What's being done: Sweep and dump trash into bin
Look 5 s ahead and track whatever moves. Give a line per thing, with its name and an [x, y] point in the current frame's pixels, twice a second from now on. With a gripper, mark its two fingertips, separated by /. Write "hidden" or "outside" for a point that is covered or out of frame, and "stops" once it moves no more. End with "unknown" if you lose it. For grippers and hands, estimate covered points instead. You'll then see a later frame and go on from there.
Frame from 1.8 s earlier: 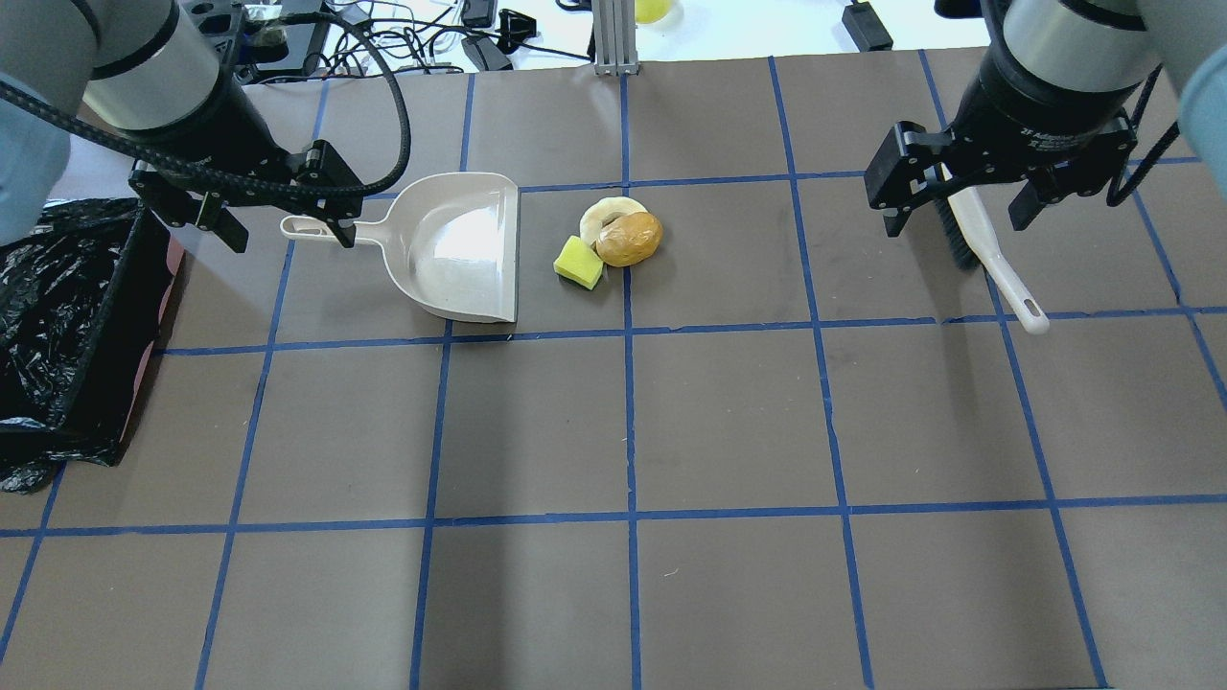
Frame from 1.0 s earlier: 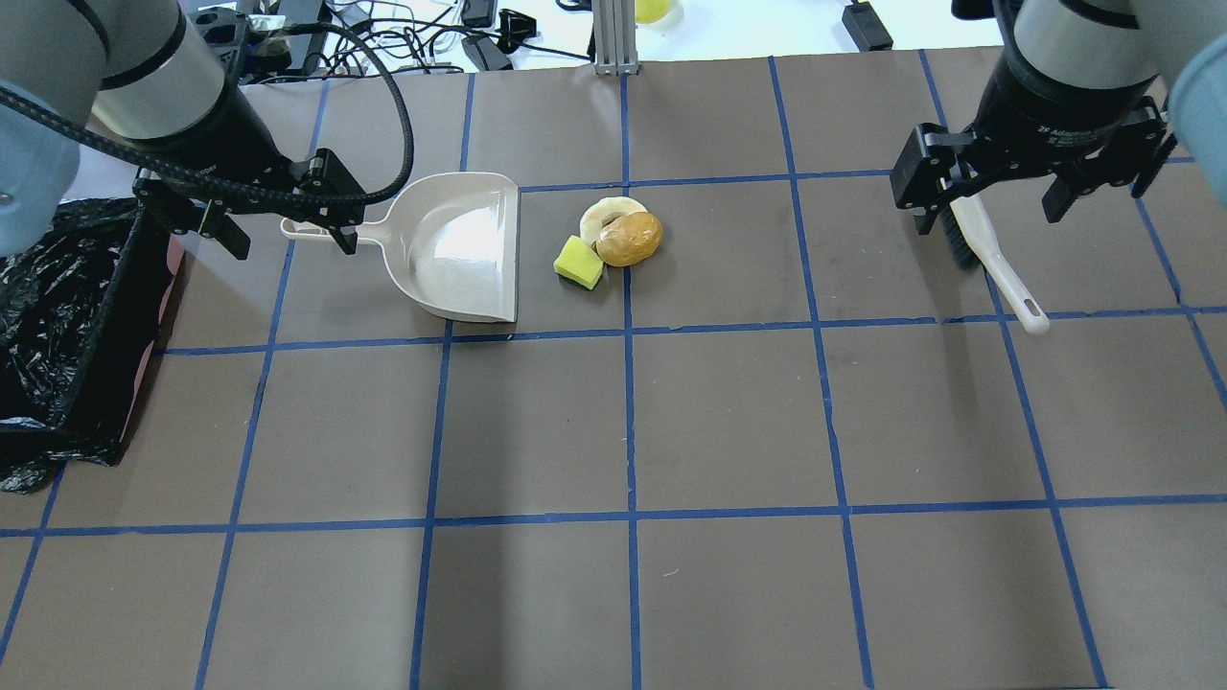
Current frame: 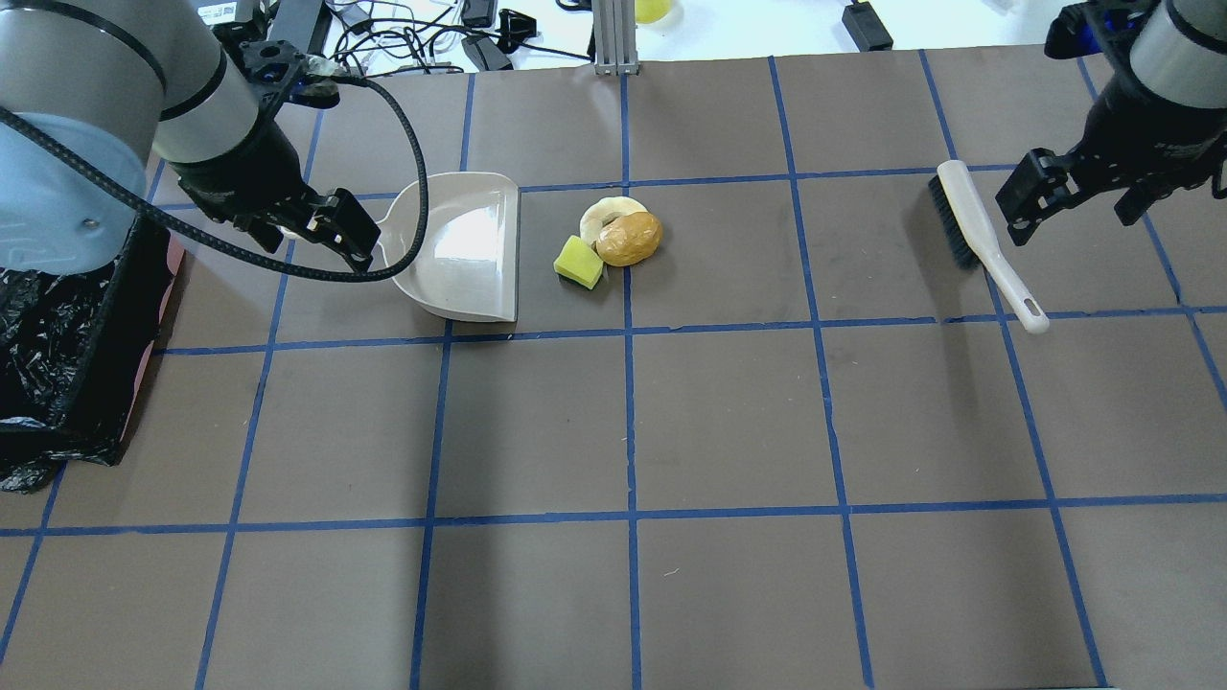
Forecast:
white hand brush with black bristles: [980, 238] [980, 238] [980, 238] [980, 238] [980, 238] [980, 238] [976, 238] [969, 226] [909, 215] [815, 228] [753, 238]
robot's left gripper: [295, 237]/[367, 269] [276, 221]/[305, 279] [287, 202]/[280, 266] [279, 188]/[267, 249] [287, 186]/[278, 246] [296, 190]/[286, 249] [315, 197]/[308, 252] [326, 209]/[322, 262] [330, 217]/[328, 262] [333, 232]/[332, 253] [333, 234]/[332, 254]
robot's right gripper: [1023, 241]/[1114, 221] [1010, 246]/[1085, 225] [998, 278]/[1065, 259] [989, 304]/[1052, 289] [992, 307]/[1046, 294] [998, 307]/[1039, 298] [1007, 306]/[1026, 301] [997, 294]/[1016, 291] [926, 281]/[947, 279] [814, 293]/[834, 293] [739, 308]/[759, 308]

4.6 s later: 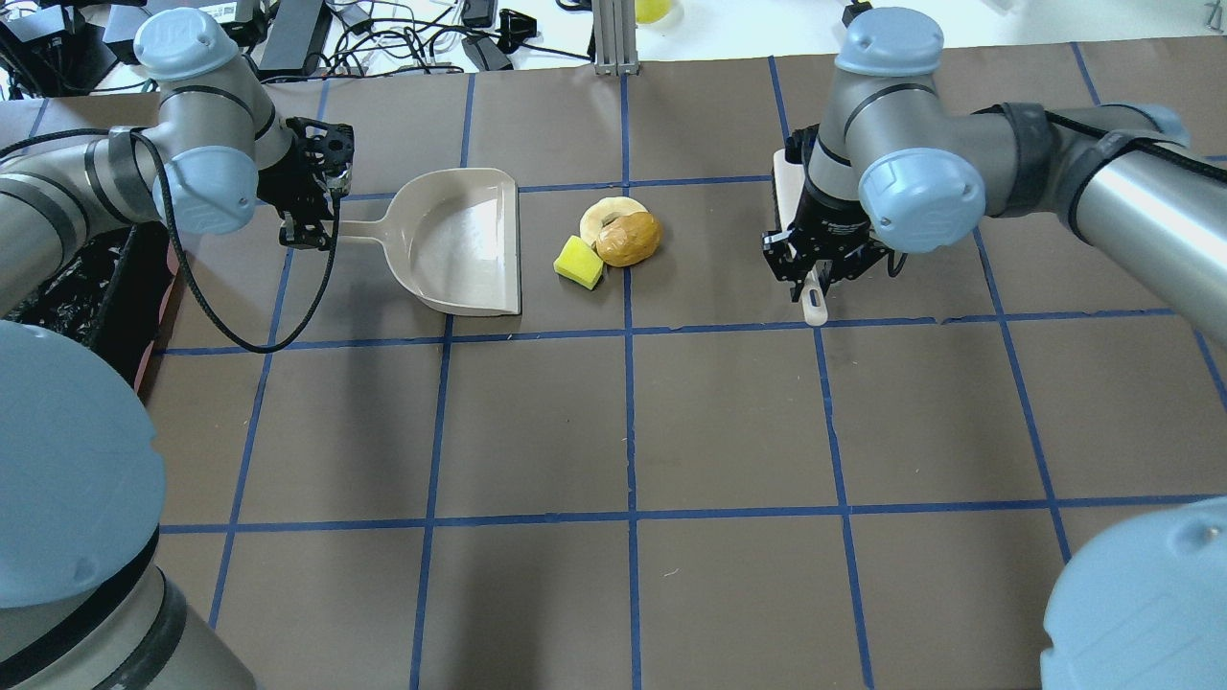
beige dustpan: [439, 240] [440, 240] [440, 241] [441, 241] [442, 241] [443, 241] [443, 241] [443, 241] [432, 240] [405, 240] [325, 243]
white hand brush with black bristles: [798, 230] [744, 240] [690, 249] [637, 258] [589, 262] [522, 268] [480, 270] [483, 269] [558, 246] [729, 223] [840, 215]
yellow sponge block: [579, 263] [576, 264] [572, 265] [564, 267] [541, 268] hidden hidden hidden [433, 281] [394, 280] [311, 283]
golden-brown bun: [629, 240] [624, 240] [619, 240] [615, 240] hidden hidden hidden hidden [450, 232] [418, 234] [341, 236]
pale crescent-shaped food piece: [610, 217] [608, 217] [607, 217] [606, 217] hidden hidden hidden hidden [456, 204] [438, 202] [368, 202]
robot's left gripper: [333, 233]/[332, 253] [333, 234]/[331, 254] [332, 233]/[330, 252] [338, 229]/[336, 249] [340, 228]/[338, 248] [340, 227]/[338, 247] [340, 227]/[338, 247] [341, 226]/[339, 246] [335, 220]/[332, 241] [307, 205]/[301, 226] [193, 209]/[183, 231]
robot's right gripper: [799, 296]/[820, 296] [730, 310]/[751, 310] [689, 320]/[709, 320] [640, 327]/[659, 328] [577, 330]/[596, 333] [503, 338]/[521, 342] [438, 344]/[457, 350] [455, 342]/[475, 347] [525, 318]/[545, 322] [701, 291]/[724, 292] [873, 287]/[896, 288]

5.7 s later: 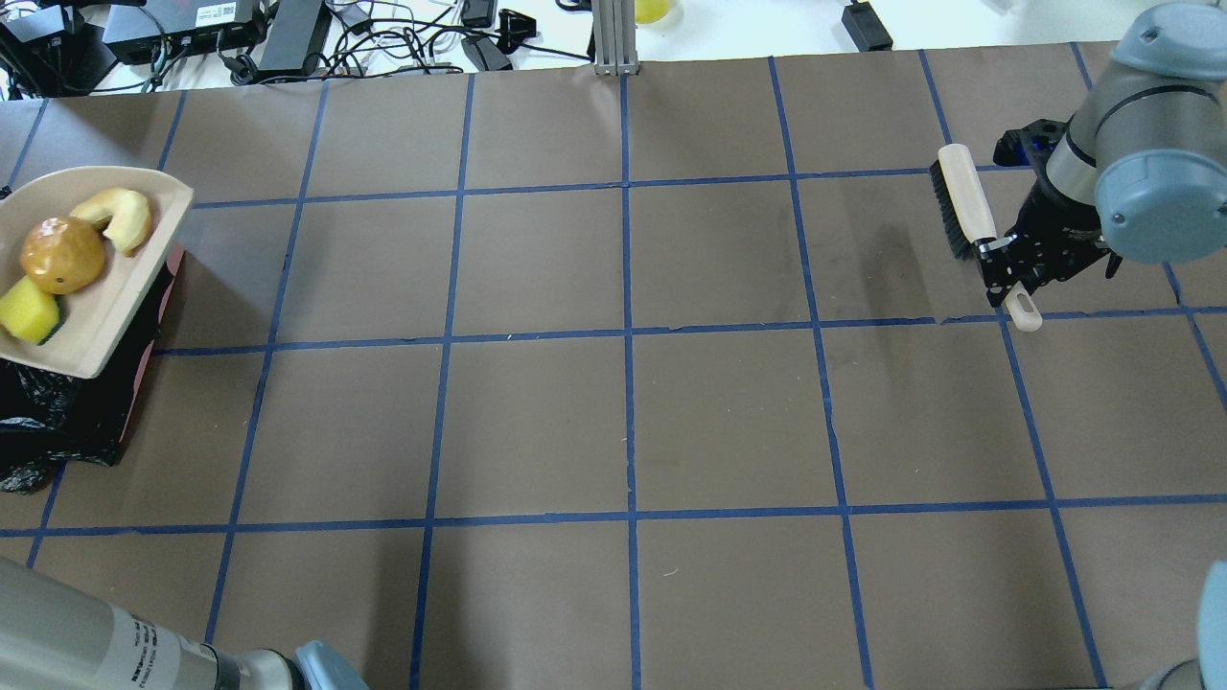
beige dustpan: [61, 263] [10, 271] [4, 287] [4, 271] [5, 261] [8, 256] [11, 257] [14, 262] [17, 257] [72, 196] [224, 158]
yellow sponge block: [27, 310] hidden hidden hidden hidden hidden [9, 348] stops
golden-brown bun: [63, 255] hidden hidden hidden hidden hidden [59, 356] stops
pale crescent-shaped food piece: [117, 215] [17, 258] hidden hidden hidden hidden [82, 293] [98, 295] stops
robot's left gripper: outside outside outside outside outside outside outside outside outside outside [82, 96]/[68, 120]
robot's right gripper: [997, 302]/[1018, 300] [1002, 307]/[1023, 305] [998, 310]/[1018, 308] [996, 312]/[1016, 310] [987, 304]/[1046, 299] [1037, 272]/[1124, 265] [1027, 235]/[1131, 228] [927, 230]/[1032, 221] [872, 232]/[974, 228] [874, 240]/[975, 236] [882, 244]/[985, 238]

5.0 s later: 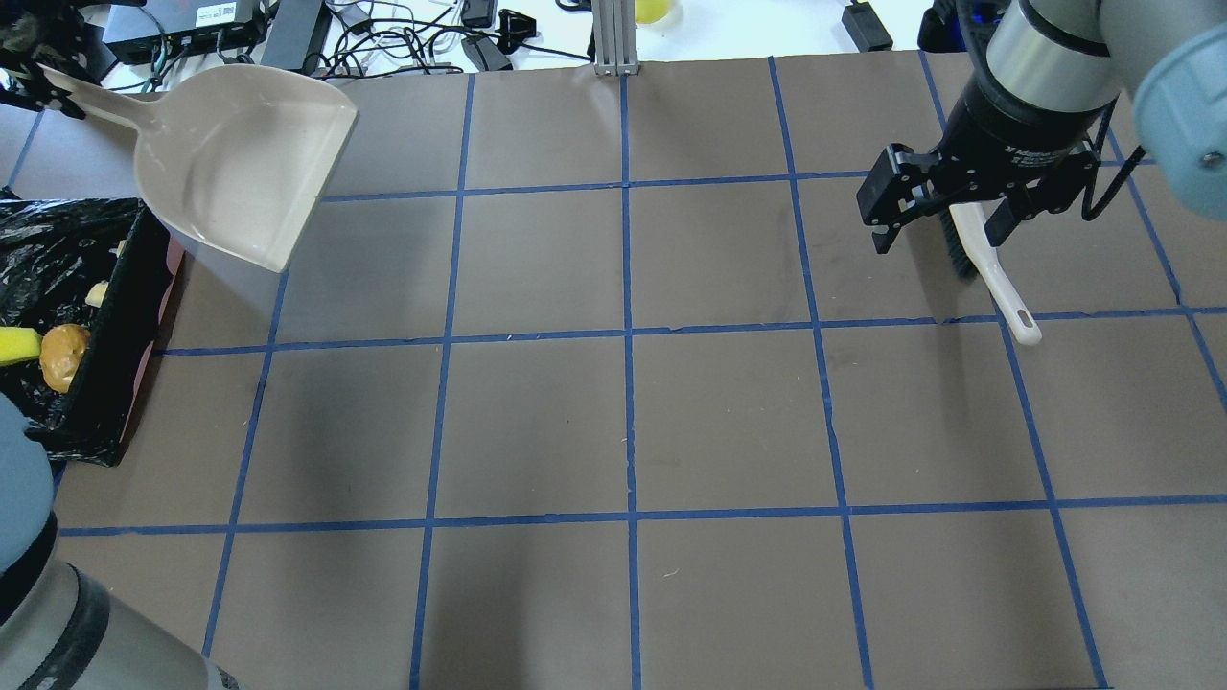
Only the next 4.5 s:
beige dustpan: [226, 157] [347, 190] [402, 225] [419, 241] stops
robot's left gripper: [85, 97]/[70, 121] [226, 156]/[218, 178] [292, 197]/[286, 218] [317, 214]/[311, 233] [321, 216]/[316, 235] [323, 208]/[316, 233] [313, 183]/[309, 225] [313, 141]/[327, 188] [269, 138]/[315, 186] [247, 174]/[330, 199]
robot's right gripper: [882, 244]/[985, 238] [883, 245]/[986, 239] [884, 245]/[986, 238] [884, 245]/[987, 239] [883, 253]/[985, 246] [885, 257]/[987, 250] [887, 256]/[990, 249] [890, 259]/[995, 252] [896, 270]/[1003, 261] [897, 272]/[1004, 262]

